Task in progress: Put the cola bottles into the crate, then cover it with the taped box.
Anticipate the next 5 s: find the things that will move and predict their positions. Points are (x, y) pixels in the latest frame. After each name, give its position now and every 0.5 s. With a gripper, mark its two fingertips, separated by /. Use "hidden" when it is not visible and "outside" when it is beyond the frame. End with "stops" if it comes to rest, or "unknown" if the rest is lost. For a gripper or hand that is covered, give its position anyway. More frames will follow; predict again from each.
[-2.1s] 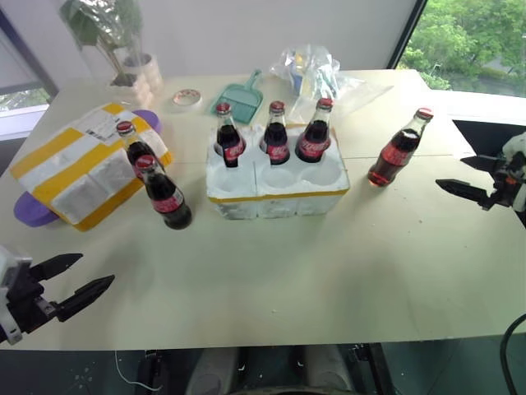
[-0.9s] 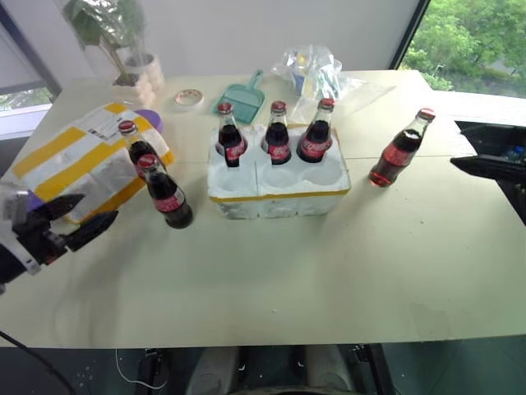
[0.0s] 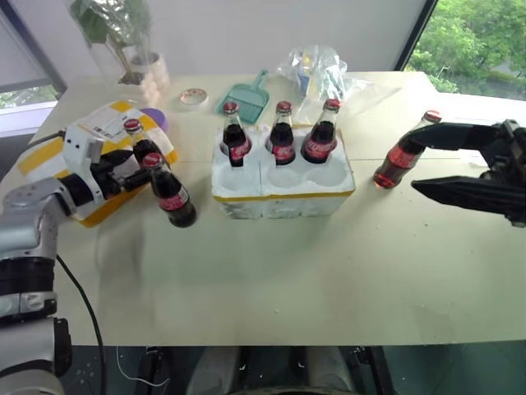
glass cola bottle: (145, 156) (145, 156) (142, 153) (116, 101) (188, 74) (279, 113) (294, 134) (290, 145) (288, 154) (287, 163) (287, 163)
left gripper: (134, 151)/(156, 171) (145, 158)/(161, 175) (143, 156)/(160, 171) (118, 99)/(141, 124) (192, 75)/(212, 106) (286, 116)/(298, 140) (298, 137)/(310, 154) (267, 149)/(280, 167) (200, 162)/(217, 186) (133, 174)/(153, 205) (156, 182)/(175, 206)
right gripper: (406, 136)/(410, 184) (405, 128)/(408, 174) (404, 128)/(406, 173) (390, 139)/(390, 182) (381, 144)/(380, 185) (379, 150)/(377, 189) (381, 152)/(377, 190) (381, 153)/(376, 189) (376, 152)/(373, 187) (372, 151)/(370, 185) (371, 149)/(369, 182)

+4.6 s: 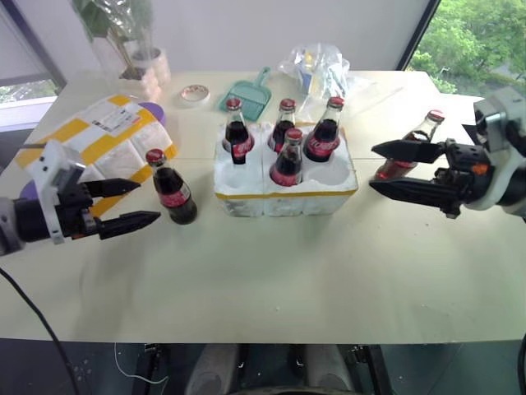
glass cola bottle: (170, 193) (170, 192) (173, 140) (199, 95) (233, 152) (235, 165) stops
glass cola bottle: (404, 151) (404, 151) (404, 151) (404, 151) (404, 151) (404, 151) (404, 151) (402, 151) (405, 130) (411, 95) (352, 132)
left gripper: (141, 184)/(161, 214) (160, 181)/(179, 204) (177, 127)/(197, 148) (205, 84)/(223, 109) (233, 140)/(246, 170) (218, 146)/(229, 180) (207, 148)/(216, 188) (217, 154)/(228, 194) stops
right gripper: (371, 149)/(368, 183) (372, 148)/(369, 182) (371, 149)/(367, 182) (373, 151)/(367, 183) (382, 155)/(371, 185) (401, 167)/(381, 191) (430, 169)/(401, 179) (417, 153)/(388, 159) (407, 127)/(381, 131) (406, 91)/(384, 92) (349, 136)/(324, 144)

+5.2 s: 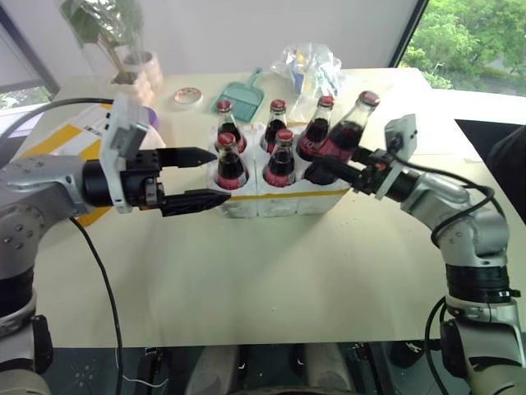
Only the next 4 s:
glass cola bottle: (340, 142) (325, 167) (330, 164) (330, 164) (330, 164) (330, 164) (330, 164) (330, 164) hidden
white foam box with yellow tape: (95, 160) (95, 160) (95, 160) (95, 160) (95, 160) (88, 147) (222, 67) (277, 98) (287, 131)
left gripper: (216, 156)/(232, 195) (192, 174)/(209, 210) (59, 200)/(99, 226) (39, 192)/(64, 221) (39, 193)/(54, 209) (21, 171)/(31, 183) (123, 89)/(130, 100) (176, 97)/(179, 108) (178, 130)/(177, 164)
right gripper: (337, 148)/(312, 159) (335, 161)/(308, 188) (377, 145)/(373, 171) (367, 120)/(372, 161) (373, 114)/(381, 159) (381, 125)/(387, 168) (383, 132)/(383, 171) (384, 135)/(380, 169) (384, 134)/(378, 167)

